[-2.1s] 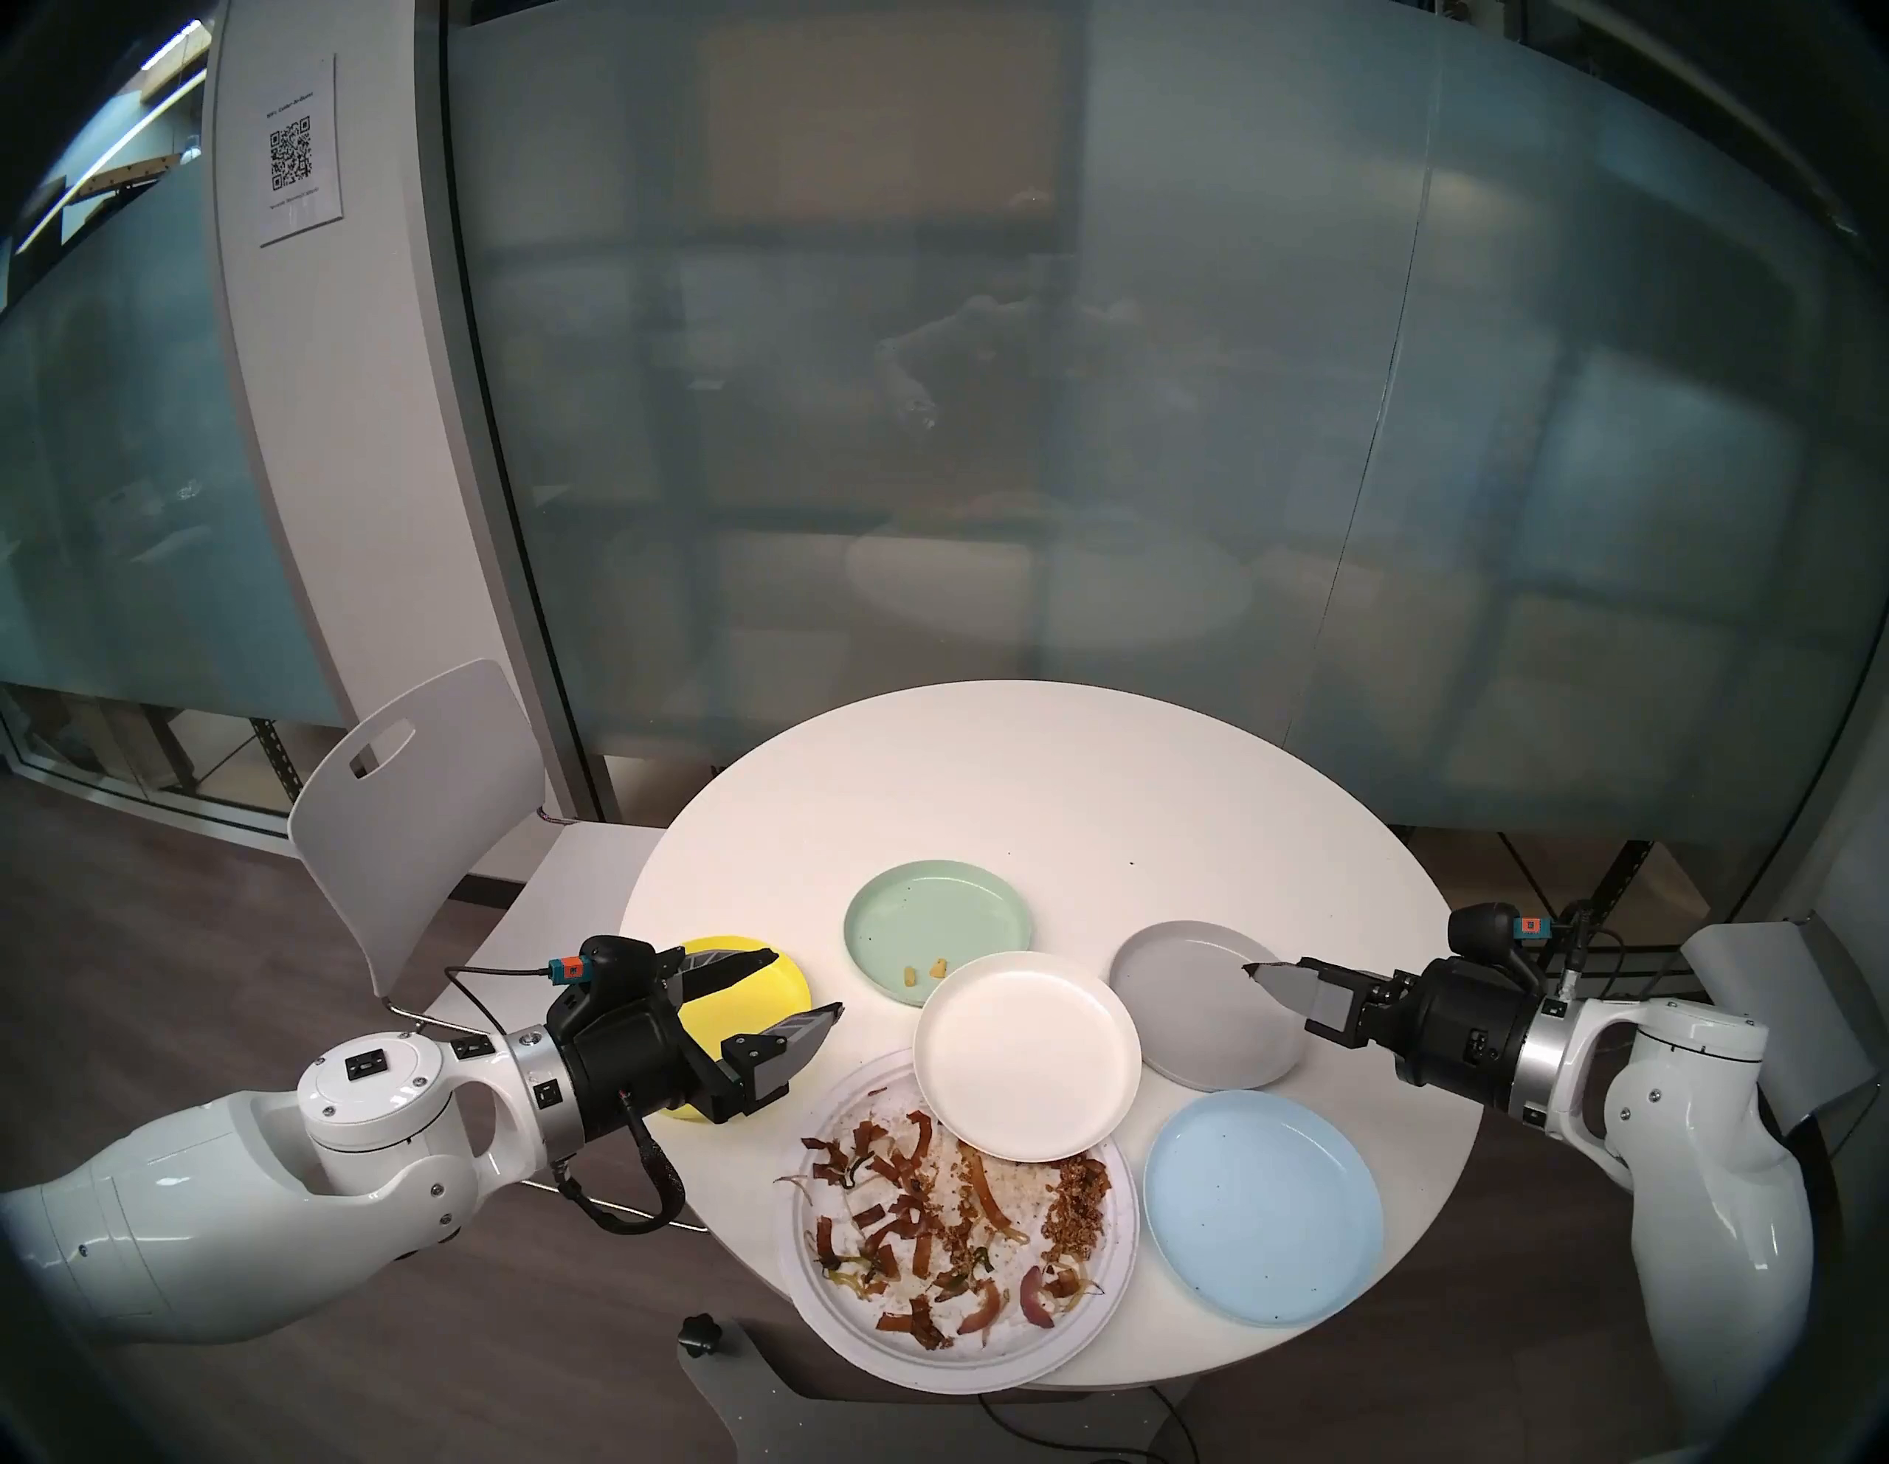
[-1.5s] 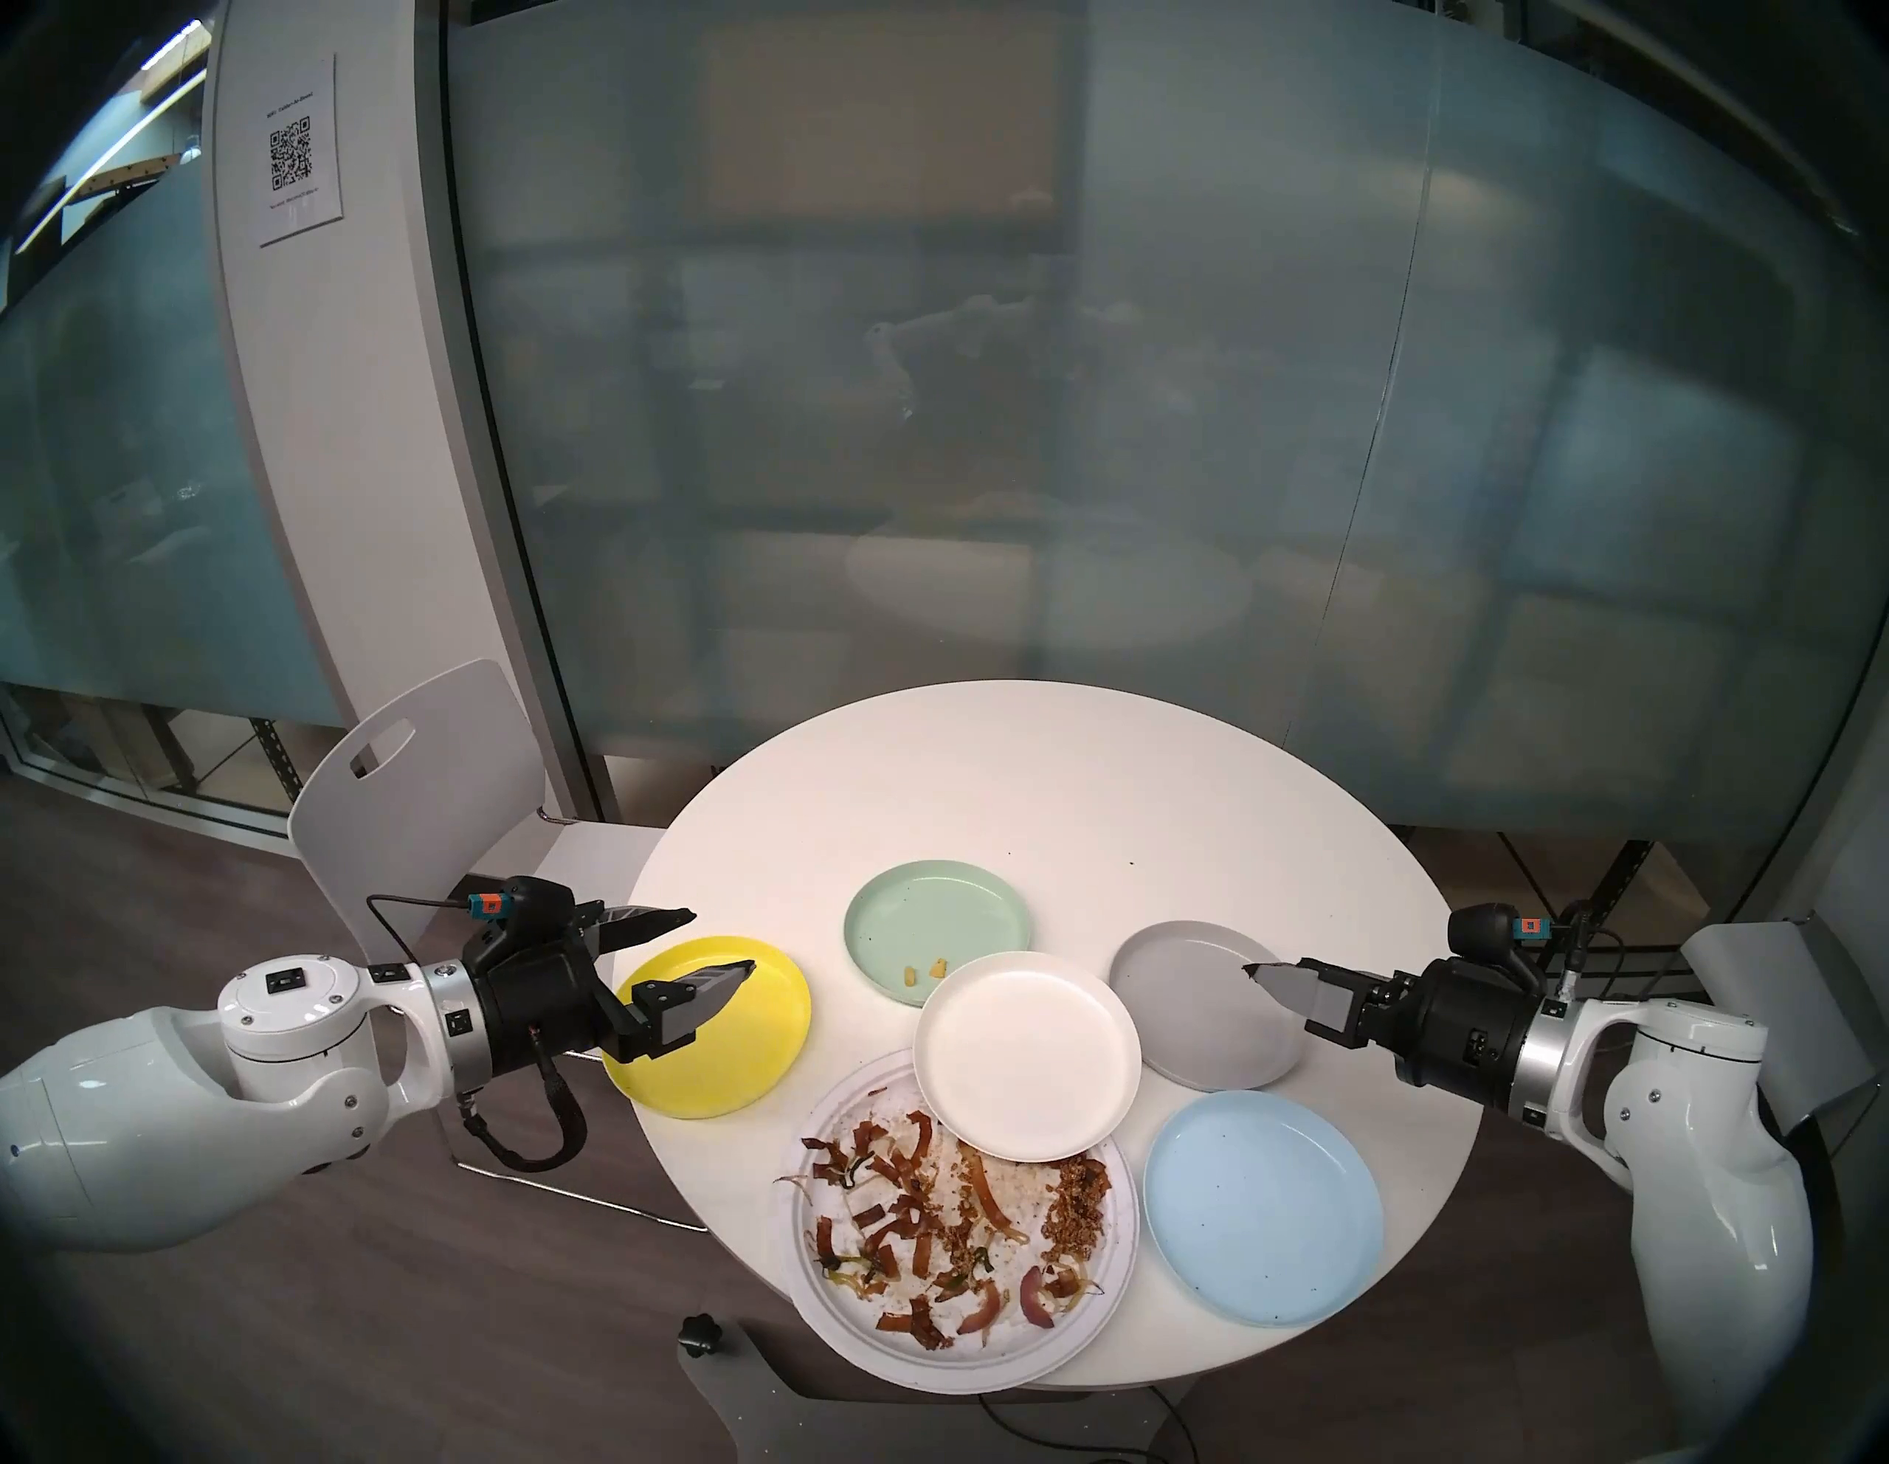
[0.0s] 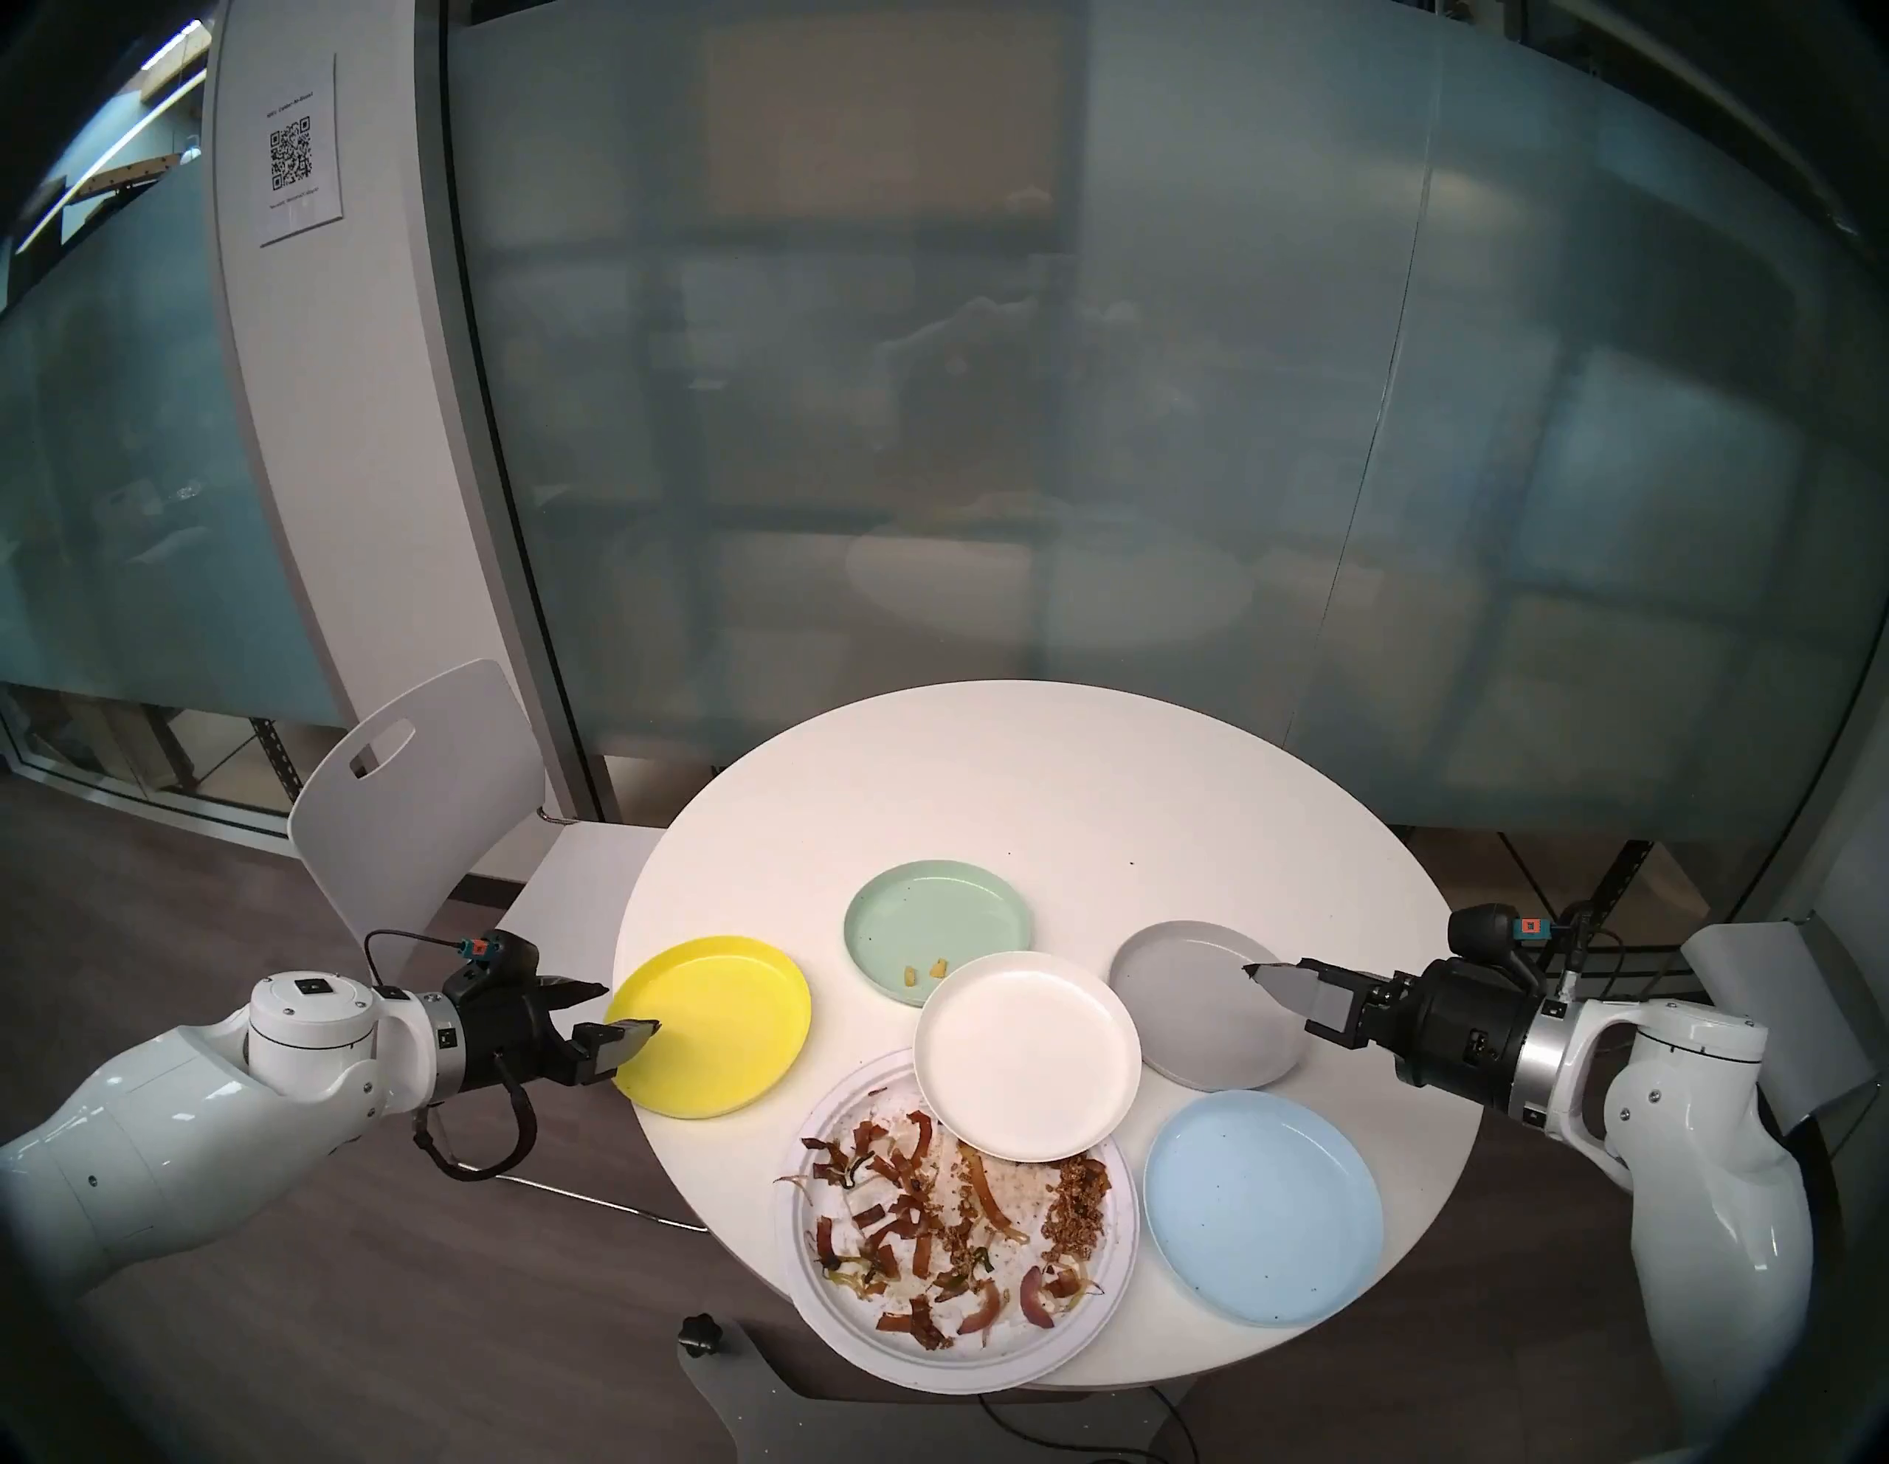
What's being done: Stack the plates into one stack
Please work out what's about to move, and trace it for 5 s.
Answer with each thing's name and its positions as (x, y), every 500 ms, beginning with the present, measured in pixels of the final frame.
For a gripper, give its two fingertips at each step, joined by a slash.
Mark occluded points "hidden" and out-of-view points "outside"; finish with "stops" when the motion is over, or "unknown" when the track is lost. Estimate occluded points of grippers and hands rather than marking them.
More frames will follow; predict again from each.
yellow plate: (708, 1027) (713, 1030) (717, 1033) (707, 1038) (712, 1013) (735, 988) (764, 962) (888, 1001) (971, 1023) (1030, 1033) (1030, 1039)
robot's left gripper: (601, 987)/(656, 1019) (615, 986)/(652, 1006) (631, 986)/(651, 996) (638, 981)/(642, 983) (639, 959)/(641, 960) (652, 927)/(654, 927) (692, 909)/(694, 909) (812, 934)/(814, 934) (904, 945)/(906, 945) (948, 950)/(951, 950) (953, 954)/(955, 954)

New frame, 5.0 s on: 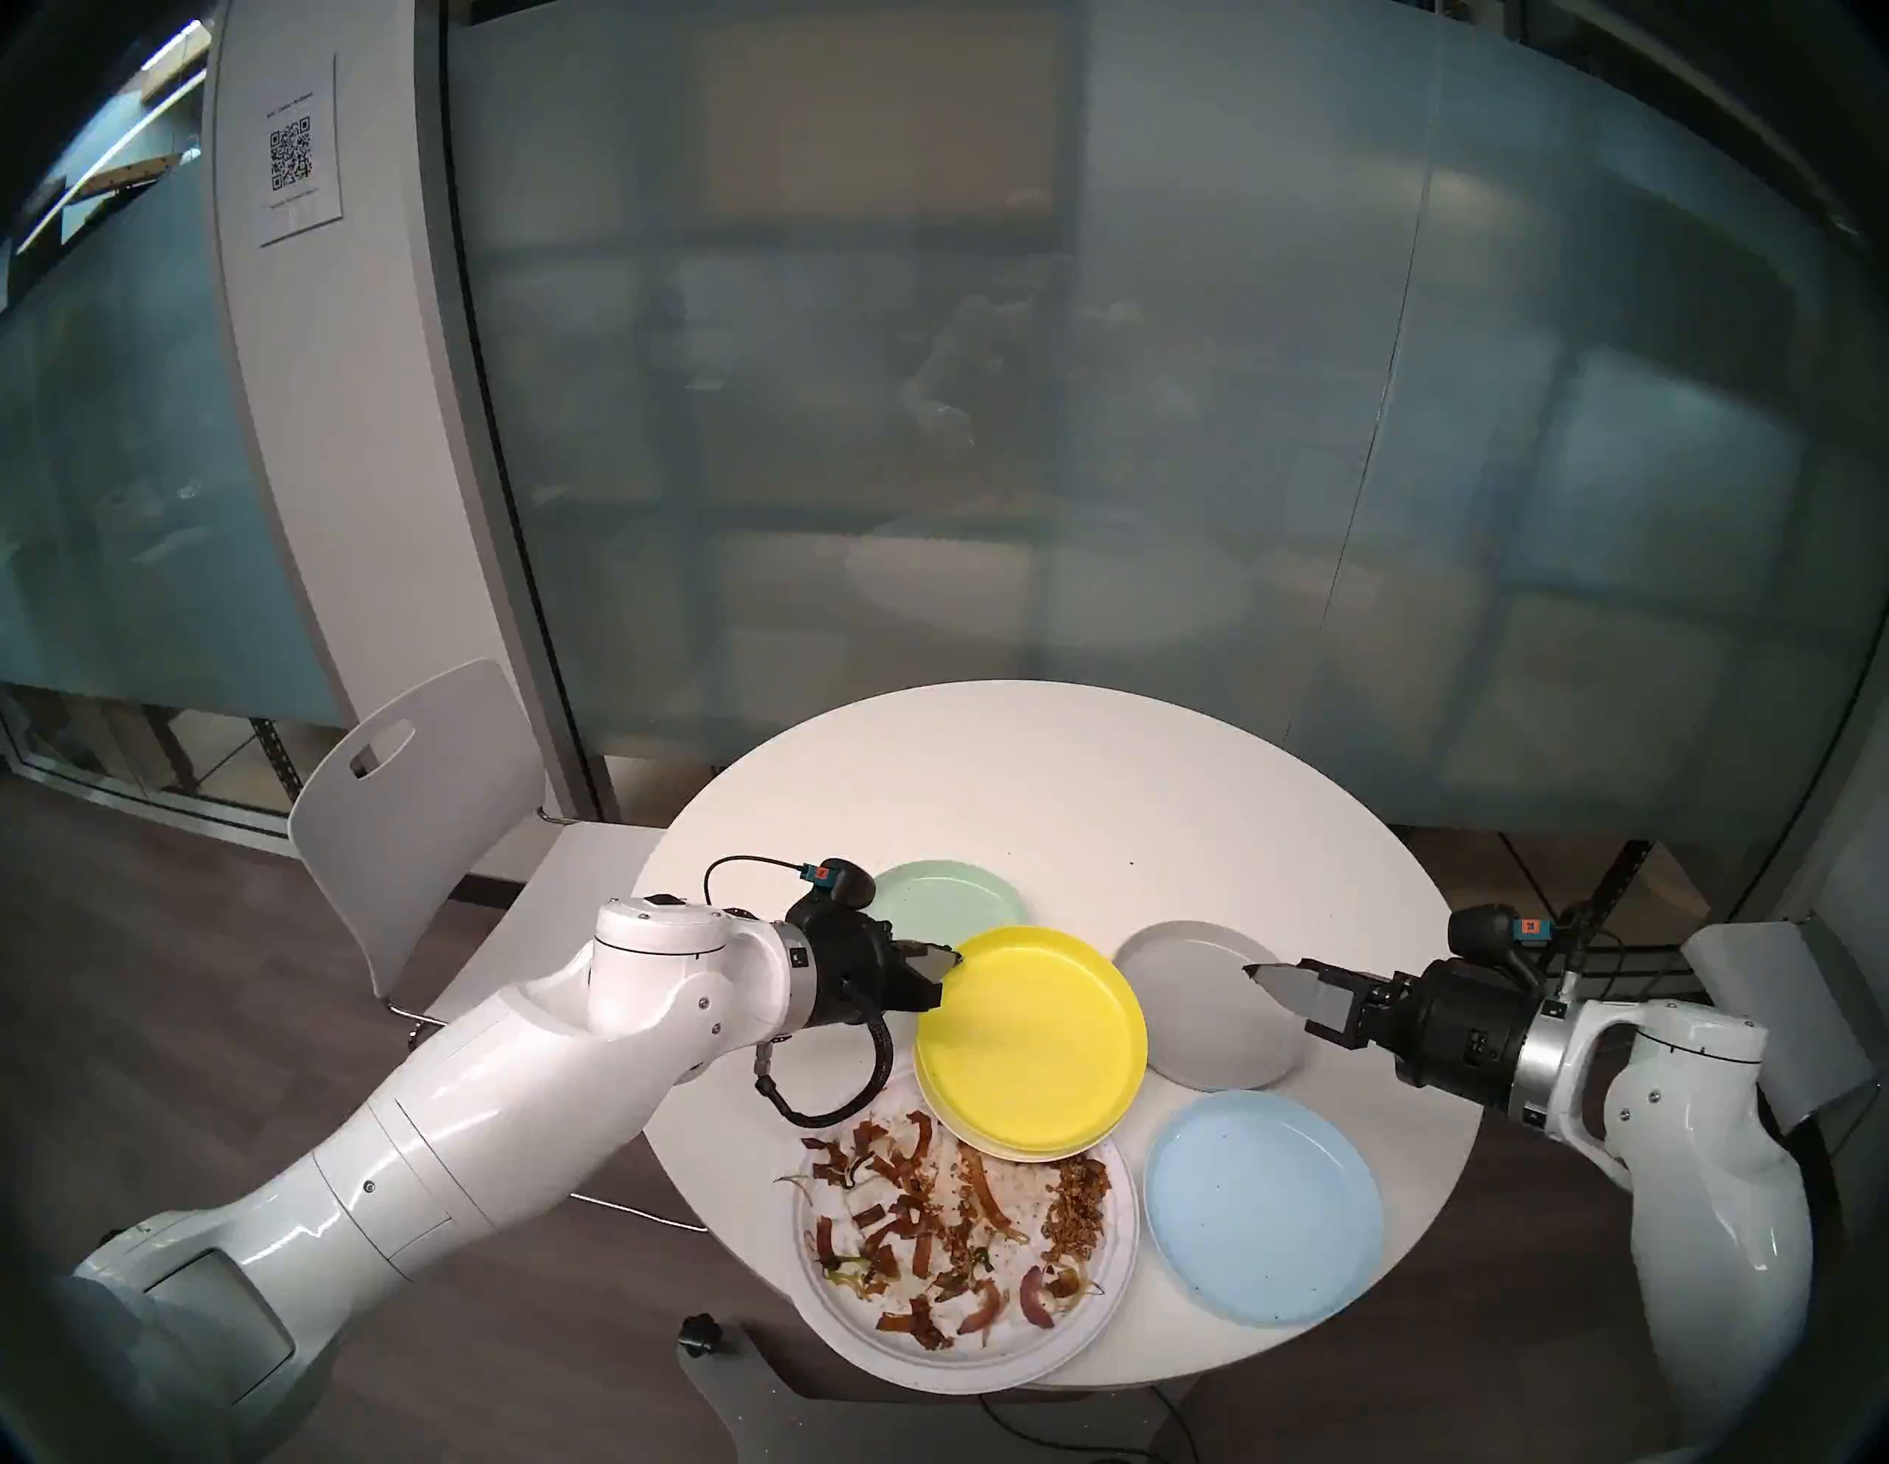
yellow plate: (1030, 1039) (1024, 1054) (1030, 1057) (1029, 1056) (1027, 1054) (1027, 1054) (1025, 1061) (1020, 1065) (980, 1074) (943, 1114) (928, 1152)
robot's left gripper: (953, 954)/(955, 954) (944, 960)/(946, 961) (932, 960)/(974, 981) (919, 966)/(959, 992) (934, 965)/(961, 984) (935, 973)/(972, 1000) (946, 983)/(966, 999) (959, 980)/(963, 983) (926, 968)/(930, 970) (888, 1006)/(891, 1008) (874, 1046)/(877, 1049)

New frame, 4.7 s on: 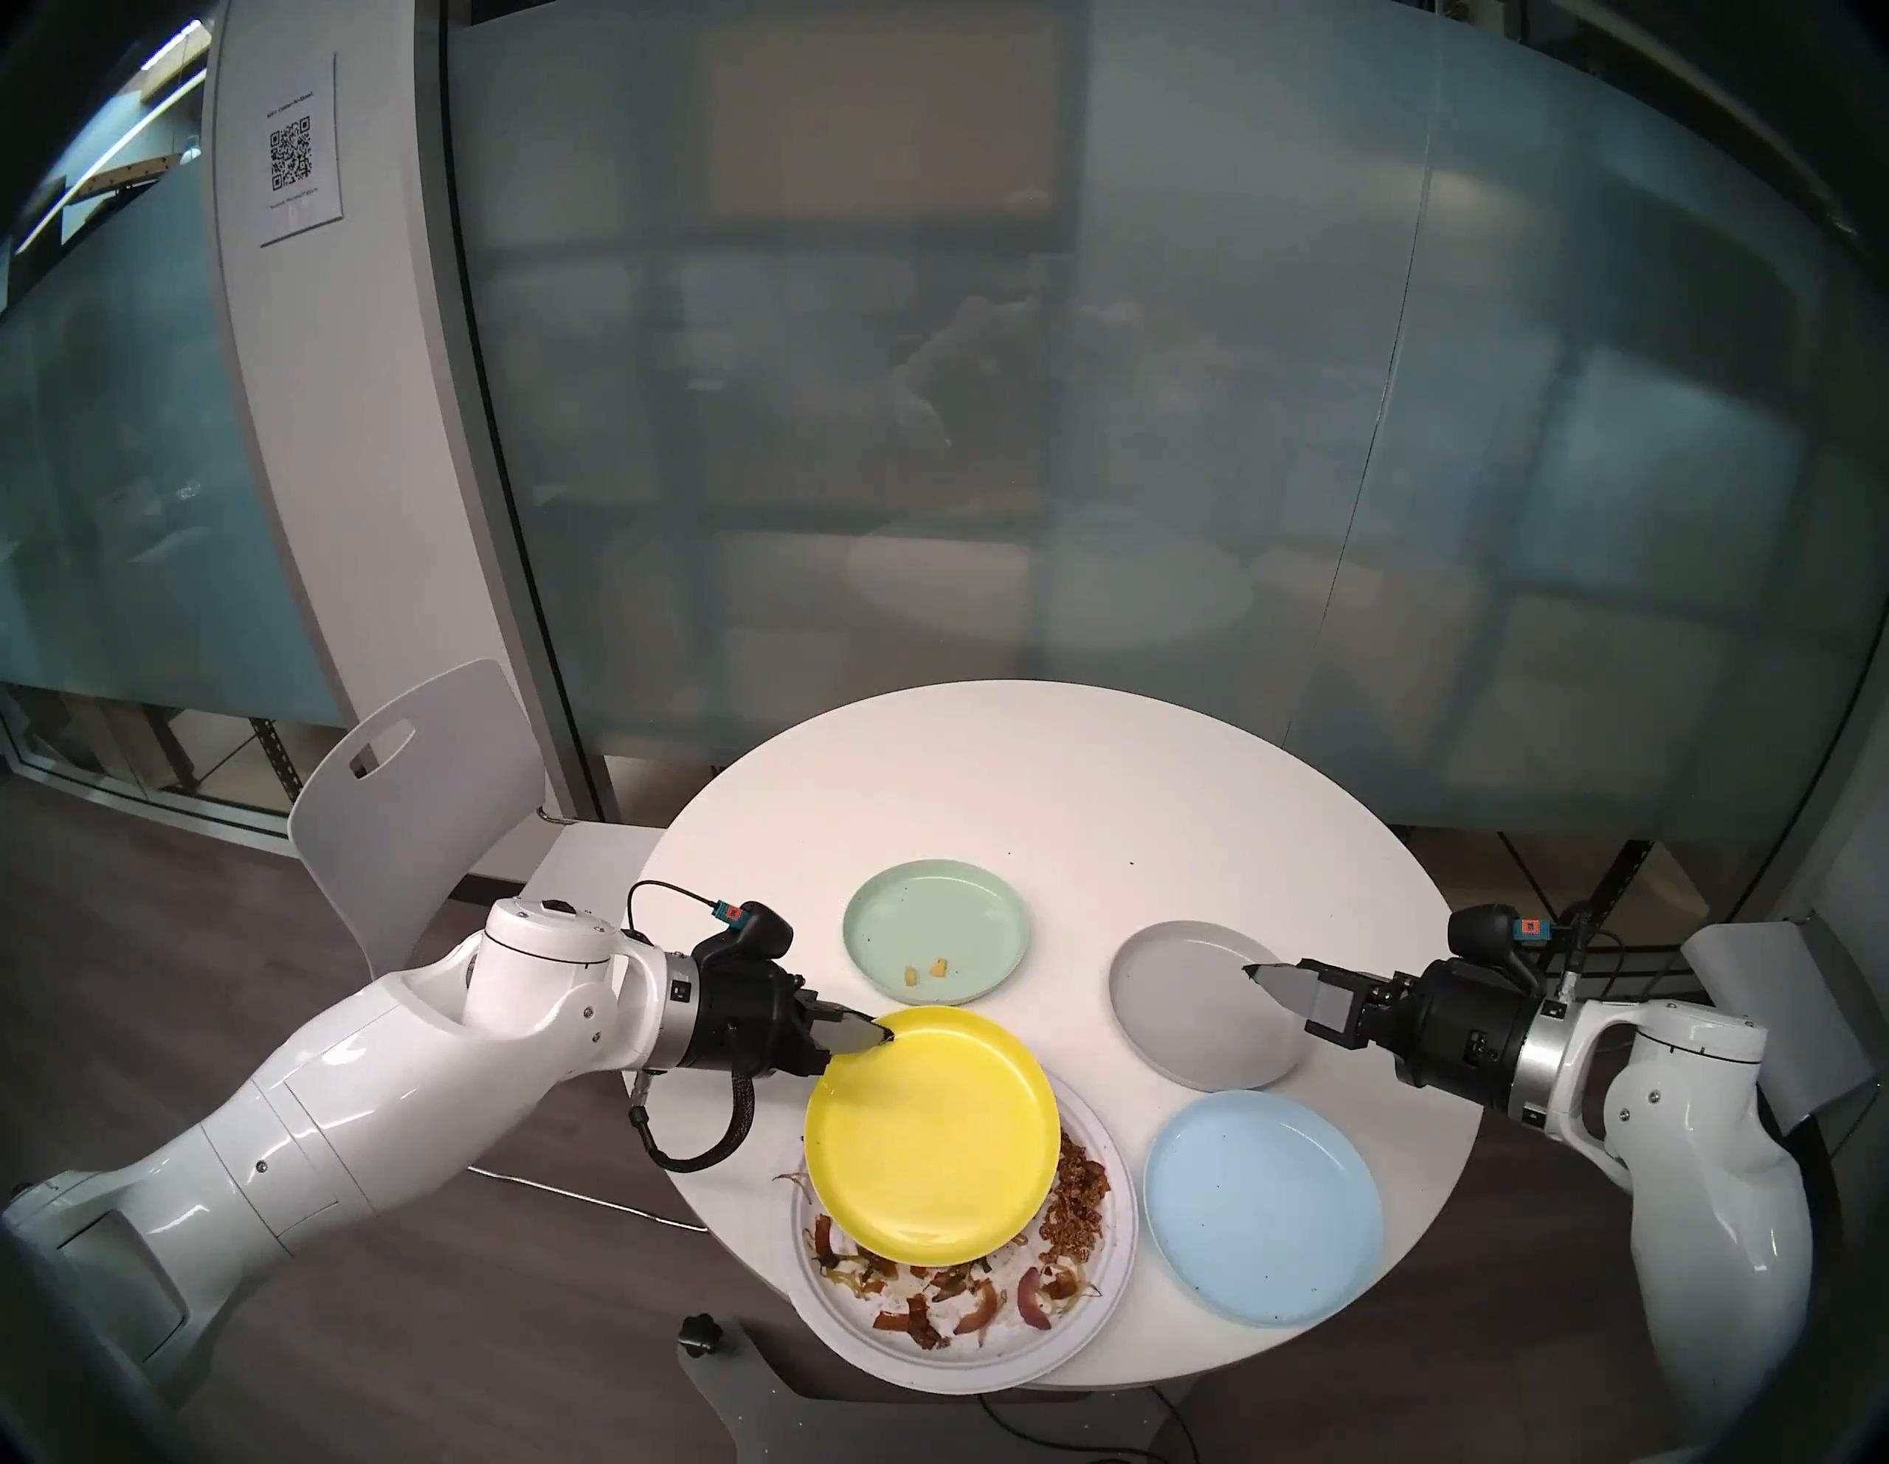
yellow plate: (933, 1136) (924, 1162) (925, 1176) stops
robot's left gripper: (882, 1026)/(885, 1029) (871, 1055)/(874, 1058) (872, 1064)/(876, 1067) (844, 1023)/(883, 1054) (814, 963)/(858, 980) (836, 956)/(880, 971) (848, 940)/(888, 954) (863, 942)/(883, 949) (871, 919)/(878, 920) (886, 890)/(888, 891) (870, 887)/(872, 888)

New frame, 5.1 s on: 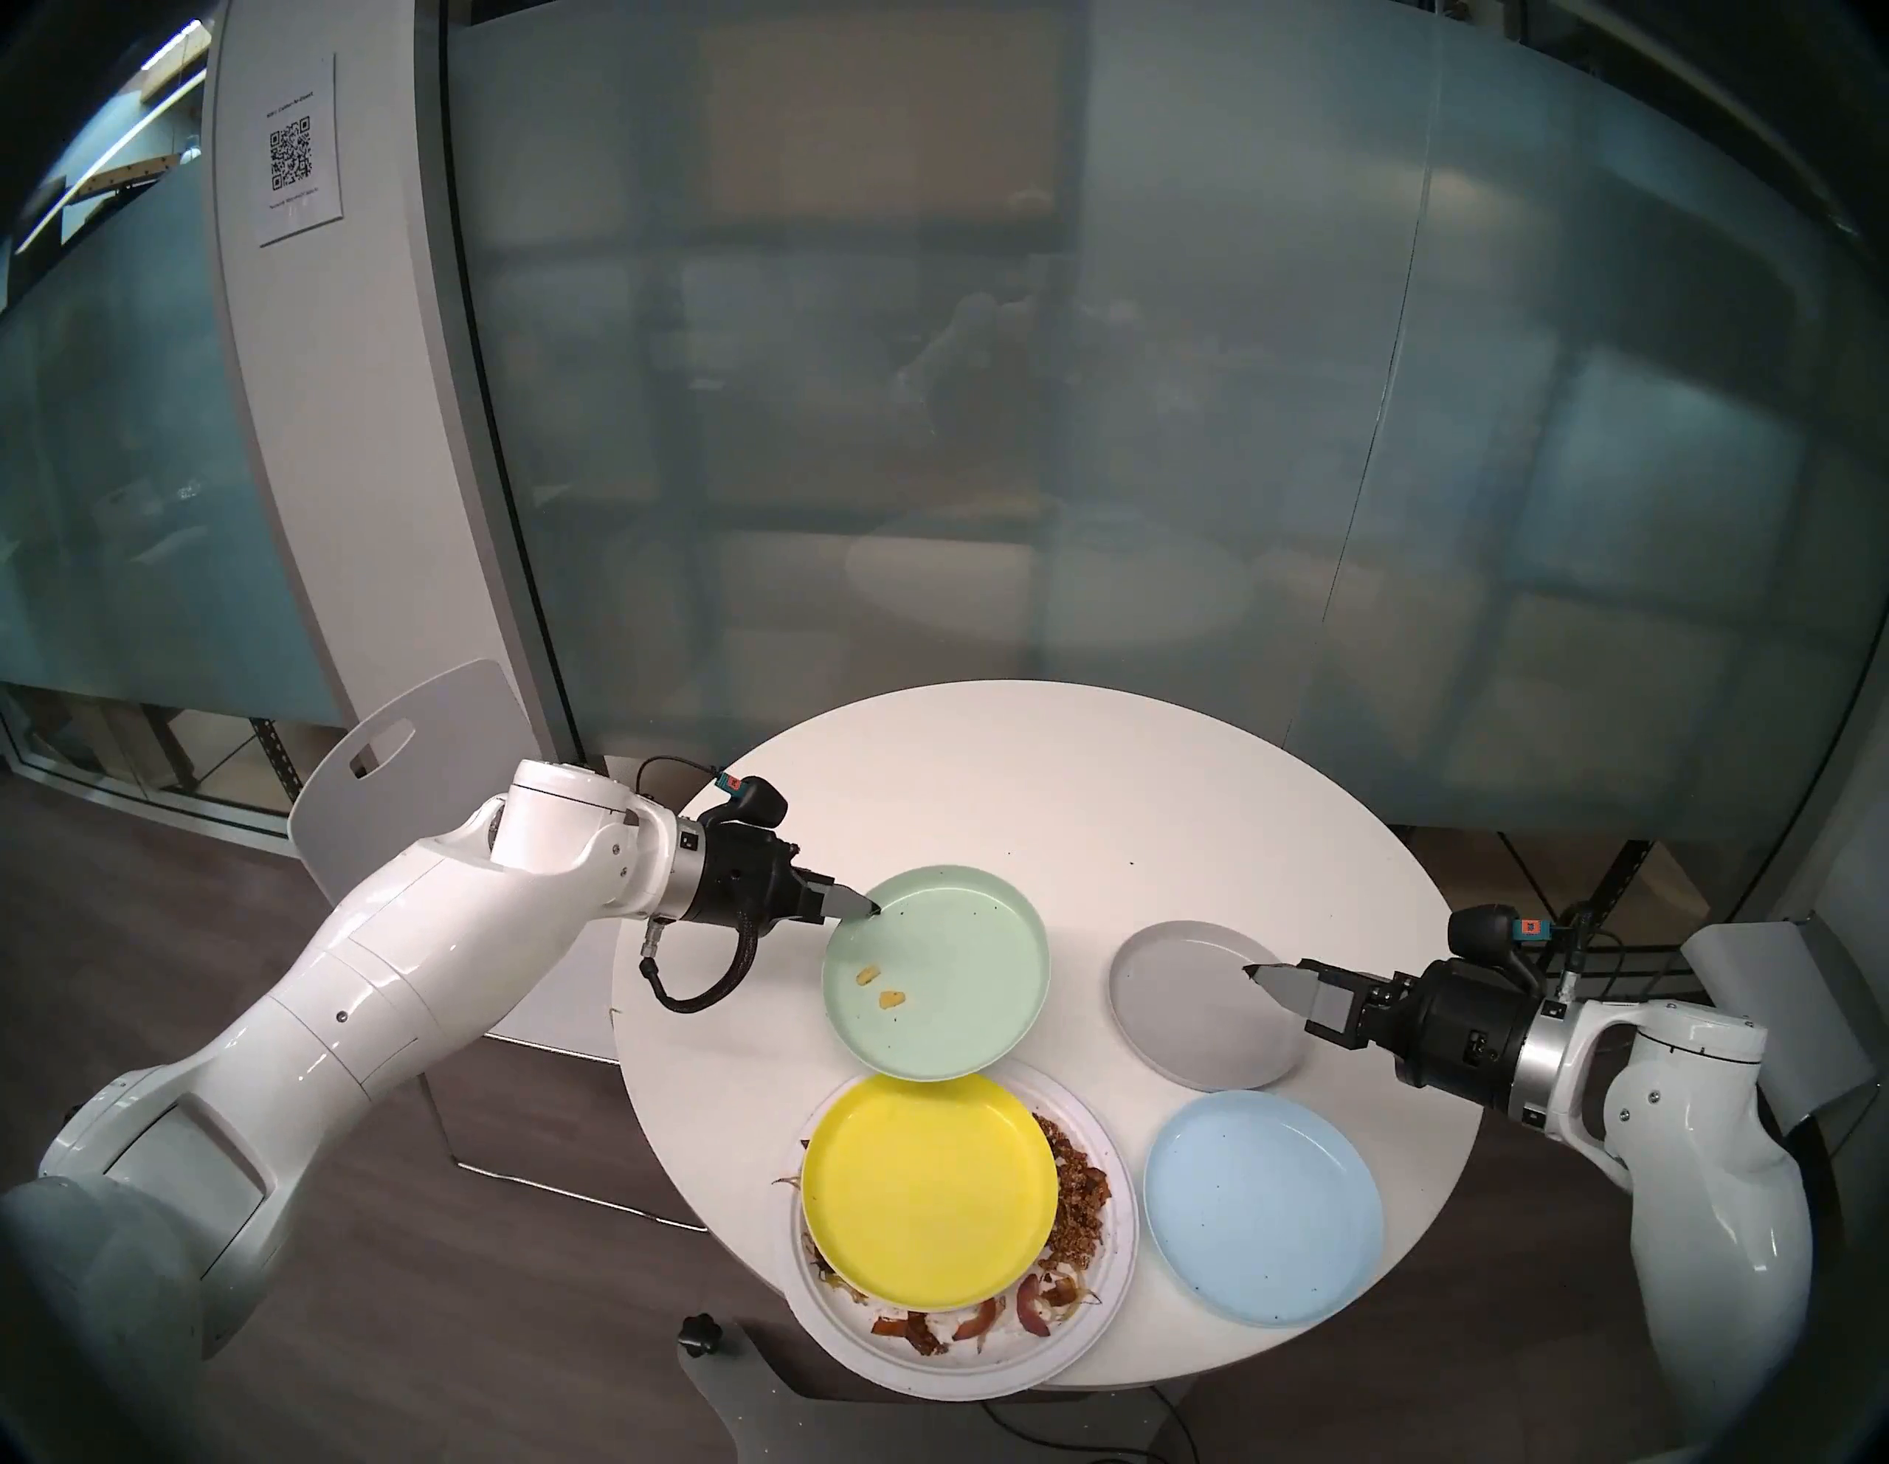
green plate: (936, 974) (921, 1074) (912, 1104) (924, 1145) stops
robot's left gripper: (870, 902)/(873, 902) (859, 982)/(861, 983) (850, 1009)/(852, 1011) (864, 1040)/(866, 1043) (861, 1044)/(871, 1054) (854, 992)/(890, 1029) (852, 1003)/(855, 1006) (863, 1041)/(865, 1043) (868, 1033)/(870, 1034) (874, 1039)/(876, 1040) (873, 1010)/(874, 1011)

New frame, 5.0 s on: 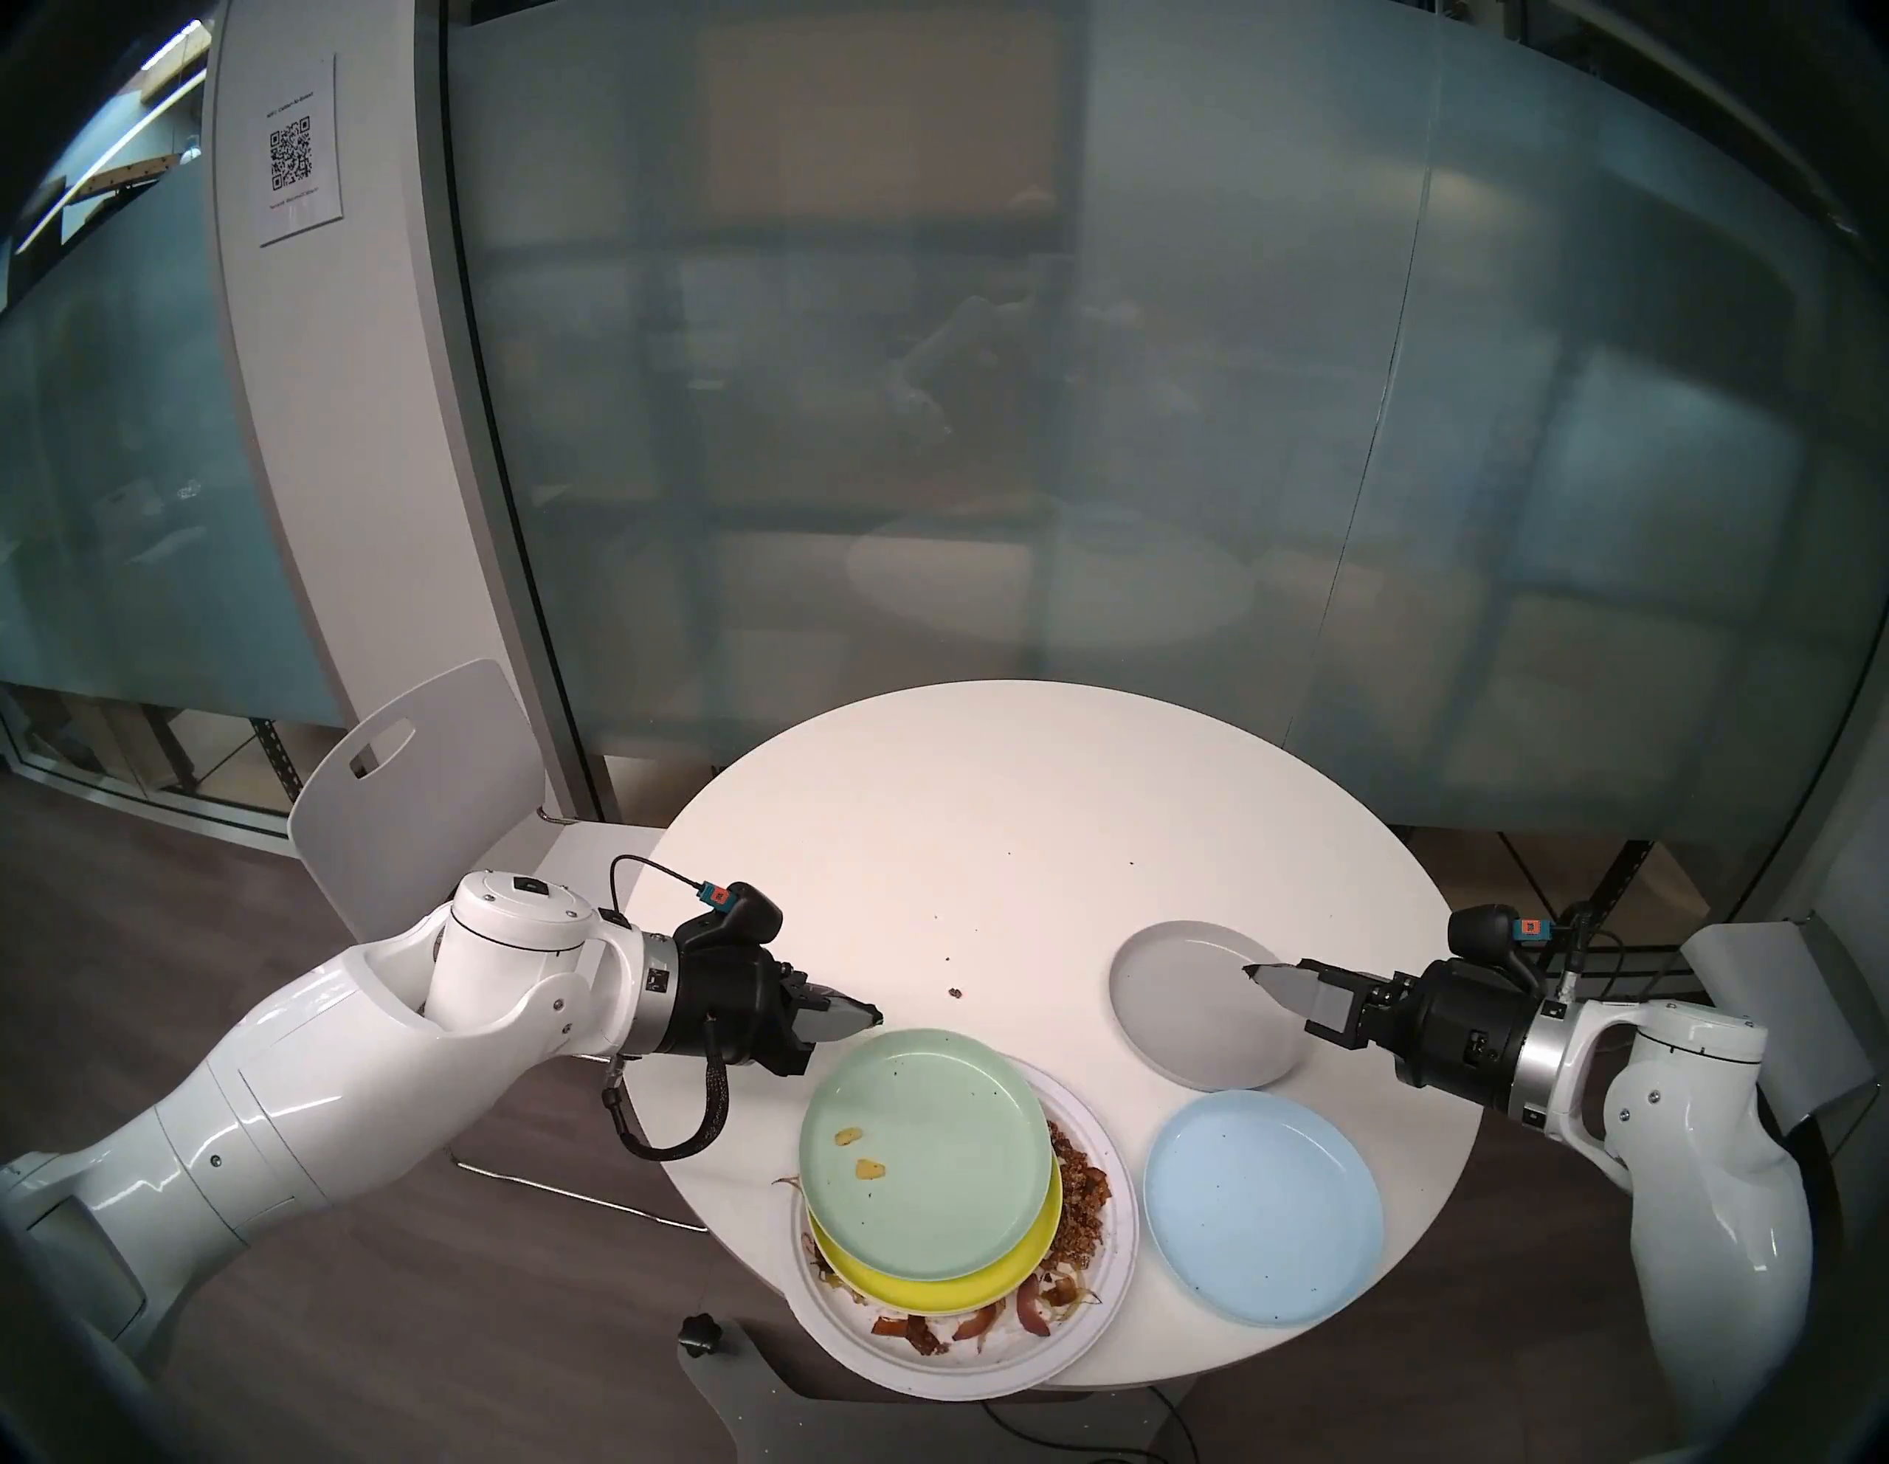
robot's left gripper: (873, 1010)/(874, 1011) (852, 1011)/(854, 1013) (860, 1019)/(861, 1021) (862, 1044)/(864, 1046) (856, 1039)/(858, 1040) (851, 969)/(853, 971) (860, 985)/(865, 988) stops
robot's right gripper: (1298, 971)/(1249, 969) (1298, 971)/(1249, 969) (1298, 971)/(1249, 969) (1298, 971)/(1249, 969) (1298, 971)/(1249, 969) (1298, 971)/(1249, 969) (1301, 983)/(1251, 980) (1345, 1012)/(1298, 1002) (1331, 1042)/(1281, 1036) (1323, 1032)/(1279, 1031) (1299, 1022)/(1266, 1024)

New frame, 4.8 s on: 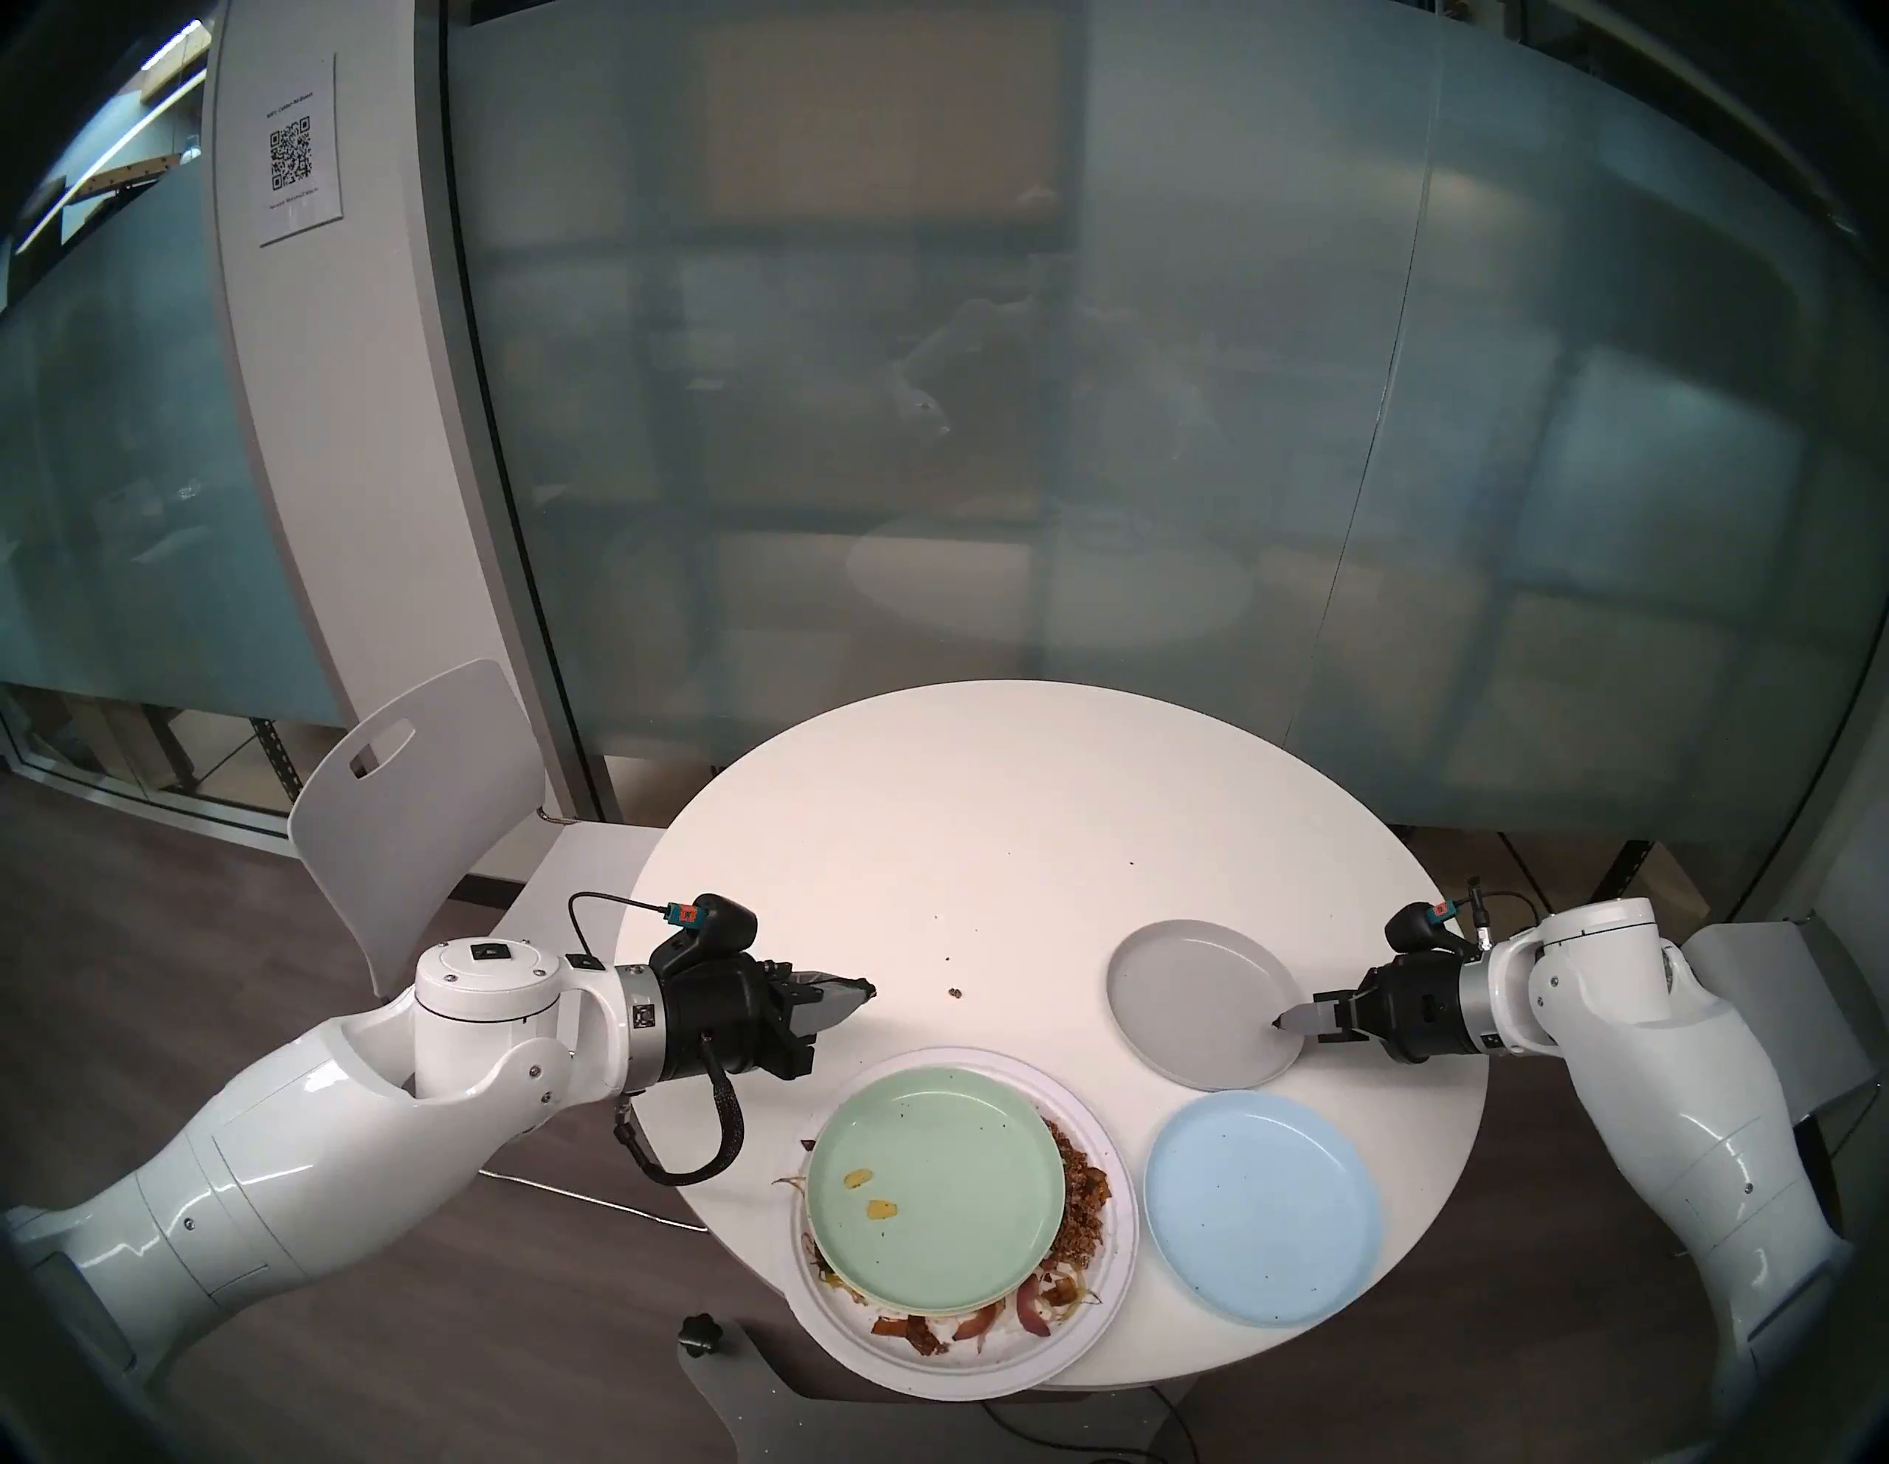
gray plate: (1204, 1004) (1204, 997) (1204, 991) (1194, 982) (1144, 964) (1091, 1001) (1035, 1074) (1001, 1111) (971, 1139) (941, 1166) (944, 1166)
blue plate: (1263, 1207) (1276, 1230) (1289, 1254) (1299, 1272) stops
robot's right gripper: (1303, 1019)/(1270, 1019) (1293, 1022)/(1270, 1025) (1284, 989)/(1280, 989) (1275, 948)/(1274, 947) (1234, 919)/(1233, 918) (1148, 958)/(1146, 958) (1114, 1016)/(1112, 1016) (1066, 1046)/(1064, 1047) (1045, 1074)/(1043, 1075) (1017, 1083)/(1015, 1084) (1015, 1081)/(1014, 1082)

